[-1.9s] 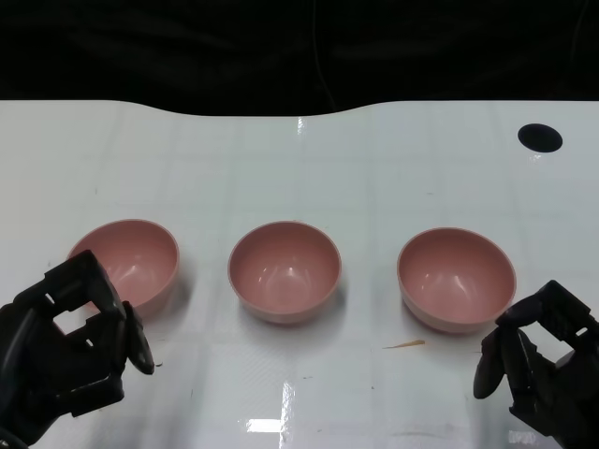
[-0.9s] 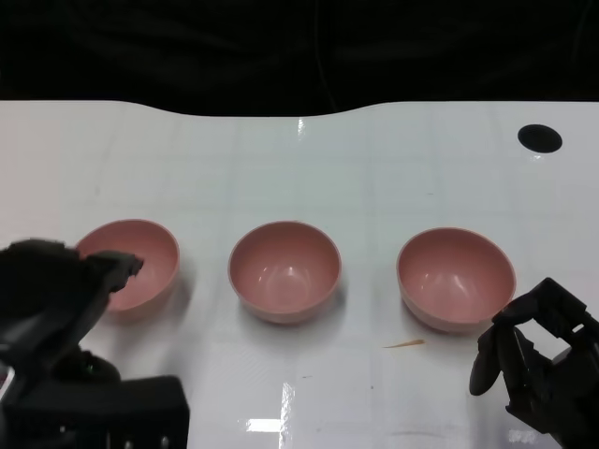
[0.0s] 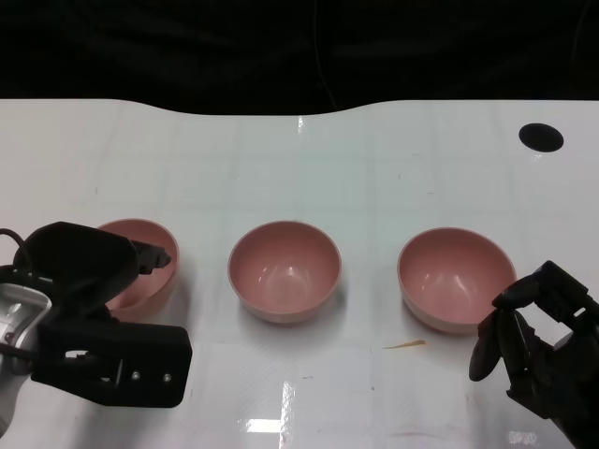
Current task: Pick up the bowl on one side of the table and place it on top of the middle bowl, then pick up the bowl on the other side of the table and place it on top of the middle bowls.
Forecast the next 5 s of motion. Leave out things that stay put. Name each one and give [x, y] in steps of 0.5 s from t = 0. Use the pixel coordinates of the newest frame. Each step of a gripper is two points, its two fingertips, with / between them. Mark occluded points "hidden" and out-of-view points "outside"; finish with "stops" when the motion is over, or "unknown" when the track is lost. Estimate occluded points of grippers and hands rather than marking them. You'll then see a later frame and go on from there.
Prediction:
pink bowl: [124, 269] [124, 269] [129, 262] [142, 207] [185, 153] [247, 223] [268, 287] [273, 309] [272, 307] [278, 293] [290, 271]
left gripper: [122, 327]/[170, 259] [108, 333]/[153, 285] [122, 311]/[137, 282] [101, 241]/[124, 213] [143, 207]/[173, 153] [200, 253]/[229, 225] [214, 272]/[232, 264] [217, 272]/[229, 273] [217, 269]/[230, 271] [220, 263]/[234, 264] [227, 251]/[239, 252]
right gripper: [473, 379]/[493, 303] [472, 383]/[491, 306] [474, 383]/[494, 306] [475, 386]/[496, 310] [475, 389]/[494, 312] [466, 392]/[486, 316] [461, 396]/[480, 320] stops

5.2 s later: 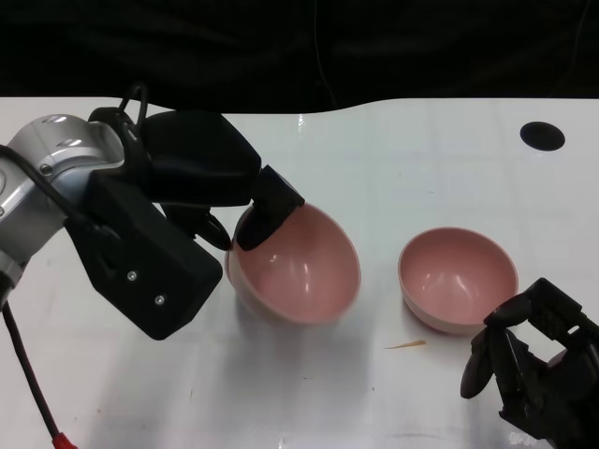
pink bowl: [295, 263] [280, 259] [260, 290] [177, 317] [156, 328] [155, 329] [155, 328] [155, 328] [155, 328] [155, 326] [151, 312]
left gripper: [229, 247]/[241, 247] [216, 232]/[226, 243] [209, 240]/[215, 259] [208, 228]/[209, 256] [206, 227]/[206, 256] [177, 259]/[198, 271] [151, 297]/[188, 288] [155, 332]/[181, 302] [160, 366]/[173, 315] [165, 392]/[167, 328] [173, 386]/[170, 333]

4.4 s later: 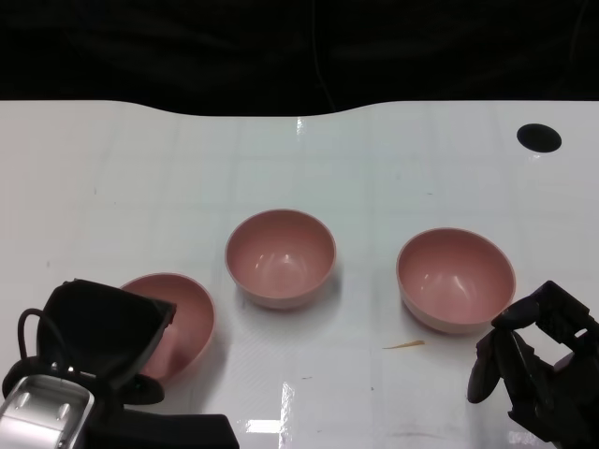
pink bowl: [155, 328] [151, 315] [148, 297] [145, 277] [155, 235] [174, 179] [243, 189] [272, 199] [276, 206] [288, 216] [289, 226]
left gripper: [164, 394]/[167, 326] [171, 387]/[169, 332] [174, 366]/[165, 320] [173, 337]/[156, 298] [174, 296]/[161, 259] [178, 249]/[174, 210] [238, 261]/[243, 224] [262, 266]/[271, 230] [269, 273]/[279, 238] [280, 276]/[291, 242] [280, 284]/[294, 246]
right gripper: [471, 401]/[491, 324] [471, 401]/[491, 322] [472, 400]/[491, 322] [472, 400]/[491, 322] [473, 400]/[492, 322] [475, 400]/[494, 323] [463, 404]/[482, 326] [456, 406]/[475, 330] [448, 408]/[466, 333] stops

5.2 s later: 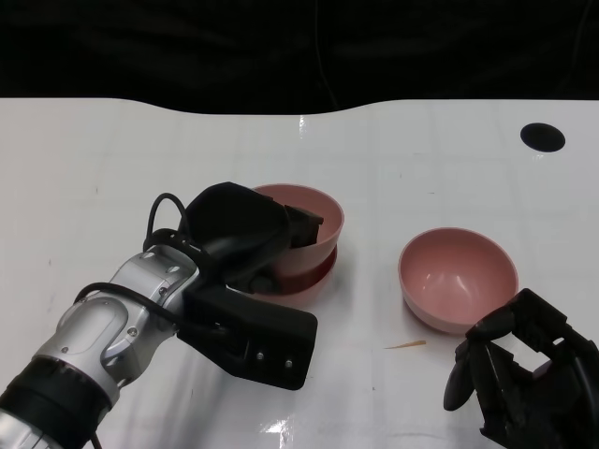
pink bowl: [287, 230] [288, 251] [283, 253] [282, 252] stops
left gripper: [279, 287]/[294, 248] [272, 298]/[298, 259] [283, 321]/[315, 254] [283, 324]/[313, 253] [283, 334]/[313, 247] [282, 305]/[311, 225] [229, 332]/[274, 297] [166, 382]/[188, 337] [132, 407]/[136, 354] [142, 395]/[134, 338] [146, 392]/[137, 333]
right gripper: [447, 409]/[466, 336] [449, 408]/[470, 337] [452, 410]/[473, 338] [455, 410]/[475, 337] [459, 410]/[480, 338] [464, 408]/[487, 337] [473, 407]/[493, 338] [479, 364]/[473, 329] [476, 357]/[452, 319] [461, 389]/[431, 304] [459, 361]/[426, 284]

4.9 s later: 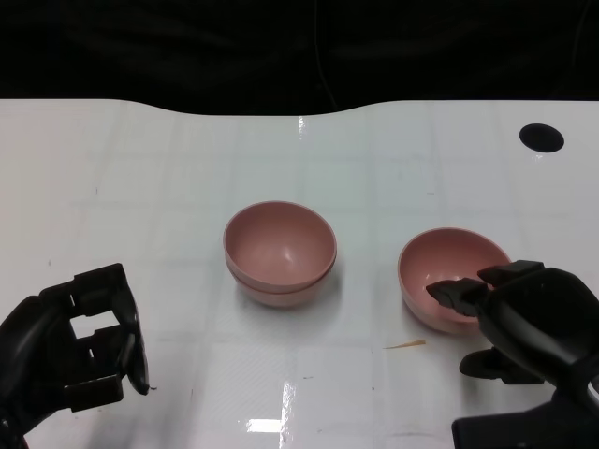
pink bowl: [457, 280] [457, 279] [458, 272] [445, 264] [428, 245] [416, 224] [384, 193] [330, 183] [296, 202] [291, 216] [291, 227]
left gripper: [146, 393]/[137, 334] [146, 391]/[139, 331] [146, 388]/[140, 327] [147, 388]/[142, 327] [150, 385]/[144, 326] [152, 384]/[146, 325] [154, 382]/[149, 324] [160, 381]/[155, 323] [165, 382]/[160, 325] [168, 386]/[164, 329] [173, 389]/[170, 334]
right gripper: [460, 367]/[427, 288] [455, 348]/[423, 276] [439, 342]/[416, 279] [423, 328]/[416, 284] [415, 305]/[414, 269] [411, 285]/[408, 246] [386, 259]/[377, 217] [341, 252]/[326, 211] [311, 270]/[295, 231] [303, 282]/[289, 244] [300, 290]/[285, 254]

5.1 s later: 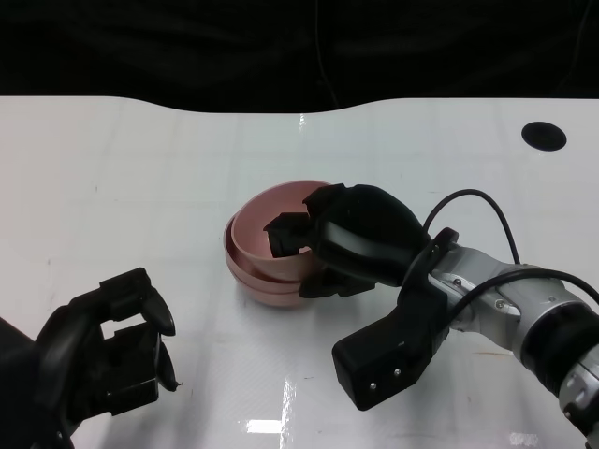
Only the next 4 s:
pink bowl: [280, 248] [276, 247] [267, 240] stops
pink bowl: [280, 257] [276, 256] [267, 252] stops
pink bowl: [290, 230] [277, 234] [268, 233] stops
left gripper: [174, 390]/[172, 335] [175, 389]/[172, 334] [177, 388]/[174, 332] [176, 388]/[173, 332] [173, 385]/[170, 329] [163, 380]/[158, 323] [152, 377]/[144, 317] [145, 376]/[132, 316] [141, 375]/[124, 316]
right gripper: [299, 292]/[284, 257] [287, 296]/[268, 263] [281, 301]/[236, 249] [283, 293]/[228, 214] [328, 275]/[282, 180] [391, 288]/[361, 211] [440, 320]/[426, 279] [486, 351]/[484, 291] [514, 370]/[518, 298]

